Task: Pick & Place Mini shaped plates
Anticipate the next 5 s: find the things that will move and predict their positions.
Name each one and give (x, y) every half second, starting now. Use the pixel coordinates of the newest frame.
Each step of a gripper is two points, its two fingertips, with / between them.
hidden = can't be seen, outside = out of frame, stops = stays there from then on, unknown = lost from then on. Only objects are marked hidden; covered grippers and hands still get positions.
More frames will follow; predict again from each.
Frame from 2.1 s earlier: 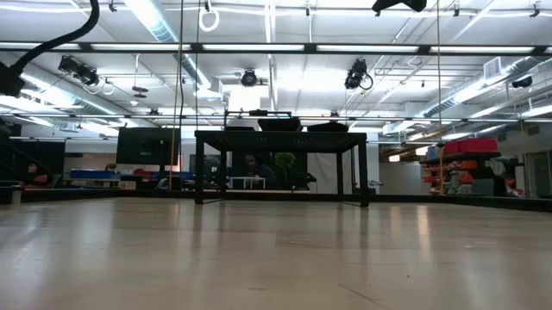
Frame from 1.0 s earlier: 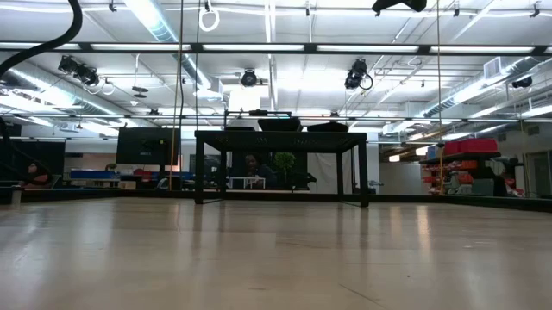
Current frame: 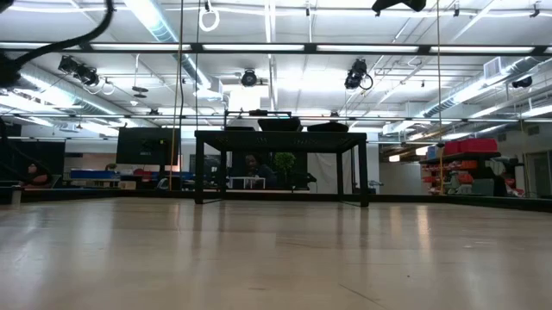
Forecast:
small dark dish: hidden (19, 117) (193, 115) (256, 103) (305, 102) (340, 131) (346, 179) (345, 202) stops
robot's left gripper: outside (16, 132)/(16, 132) (177, 128)/(177, 128) (223, 110)/(223, 110) (276, 99)/(276, 99) (320, 135)/(320, 135) (315, 182)/(315, 182) (309, 201)/(311, 200) (301, 206)/(320, 194) (298, 166)/(332, 141) (270, 75)/(293, 46)
robot's right gripper: outside/(373, 10) outside/(373, 10) (375, 0)/(376, 13) (372, 3)/(374, 14) (371, 2)/(373, 14) (375, 5)/(376, 16) (377, 7)/(378, 18) (377, 7)/(378, 18) (377, 7)/(378, 18) (378, 8)/(380, 19) (374, 56)/(379, 67)

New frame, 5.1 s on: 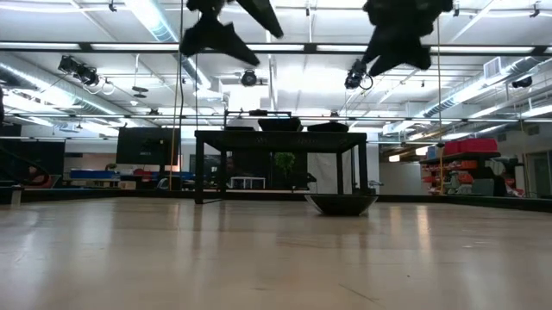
robot's left gripper: (259, 66)/(280, 39) (212, 33)/(217, 14) outside outside outside stops
robot's right gripper: (366, 63)/(372, 75) (352, 80)/(361, 99) (325, 89)/(344, 119) (341, 135)/(367, 157) (352, 168)/(382, 184) (341, 185)/(372, 200) (347, 194)/(378, 206) (352, 201)/(373, 209) (358, 203)/(368, 207) (360, 204)/(364, 206) (361, 205)/(362, 205)

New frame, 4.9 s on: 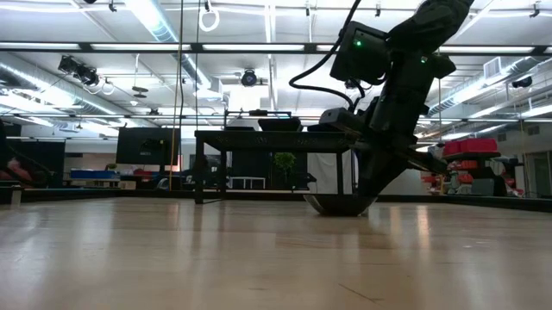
small dark dish: (340, 204) (331, 204) (314, 150) (316, 105) (320, 69) (330, 68) (342, 69) (332, 102) (333, 108) (330, 115) (327, 124)
robot's left gripper: outside outside outside outside outside outside (208, 5)/(208, 4) (209, 11)/(209, 10) (208, 14)/(208, 13) stops
robot's right gripper: (361, 205)/(362, 205) (354, 202)/(355, 202) (335, 157)/(335, 157) (332, 110)/(332, 110) (334, 82)/(334, 82) (340, 73)/(340, 73) (352, 70)/(352, 70) (343, 106)/(343, 106) (341, 108)/(341, 108) (338, 115)/(338, 115) (339, 117)/(340, 119)

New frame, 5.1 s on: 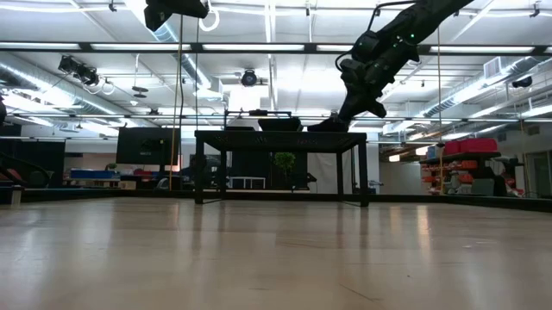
robot's left gripper: (206, 18)/(206, 17) (206, 18)/(206, 17) (206, 18)/(206, 17) (206, 17)/(206, 17) outside outside outside stops
robot's right gripper: (339, 117)/(340, 119) (336, 113)/(341, 121) (337, 113)/(343, 122) (345, 89)/(347, 93) (366, 64)/(366, 64) (390, 46)/(390, 47) (387, 41)/(386, 44) (386, 41)/(386, 44) (386, 42)/(385, 44) (382, 37)/(382, 39) (382, 37)/(381, 39)

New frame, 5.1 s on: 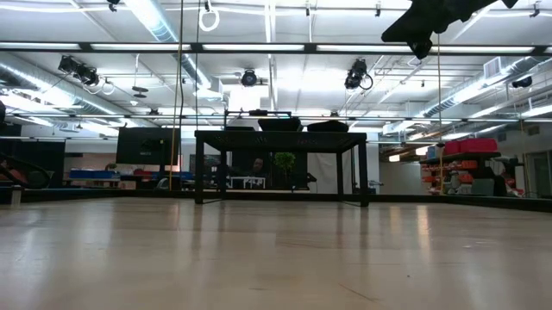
robot's right gripper: (382, 37)/(381, 39) (382, 36)/(381, 38) (379, 2)/(378, 5) outside outside outside (440, 9)/(437, 12) (443, 12)/(439, 15) (451, 11)/(447, 13) (452, 32)/(448, 34) (446, 65)/(444, 67)

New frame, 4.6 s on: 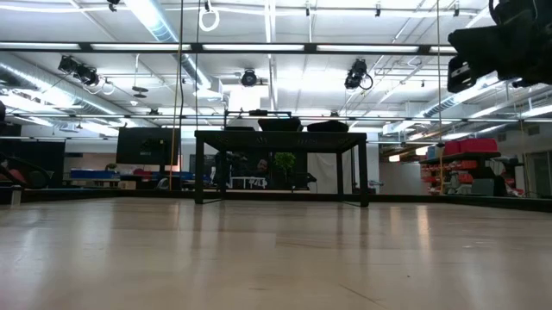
robot's left gripper: outside outside outside outside outside outside outside (155, 4)/(153, 1) (143, 25)/(141, 22) (144, 45)/(142, 42) (143, 72)/(141, 70)
robot's right gripper: (453, 34)/(450, 36) (444, 68)/(442, 70) (442, 76)/(440, 78) stops

